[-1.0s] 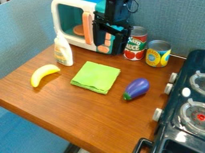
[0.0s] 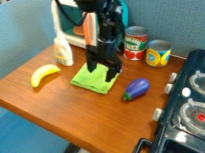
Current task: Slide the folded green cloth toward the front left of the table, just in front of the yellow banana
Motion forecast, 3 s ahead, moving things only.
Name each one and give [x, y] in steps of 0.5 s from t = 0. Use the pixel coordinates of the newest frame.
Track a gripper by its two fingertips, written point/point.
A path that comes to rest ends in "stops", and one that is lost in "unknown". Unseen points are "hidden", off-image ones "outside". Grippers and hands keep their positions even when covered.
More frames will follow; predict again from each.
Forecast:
folded green cloth: [96, 77] [93, 80] [91, 82] [86, 86] [71, 96] stops
black robot gripper: [91, 72]/[108, 81] [86, 76]/[104, 85] [82, 81]/[100, 88] [75, 85]/[94, 92] [60, 86]/[79, 97] [53, 75]/[74, 84] [68, 56]/[86, 62]

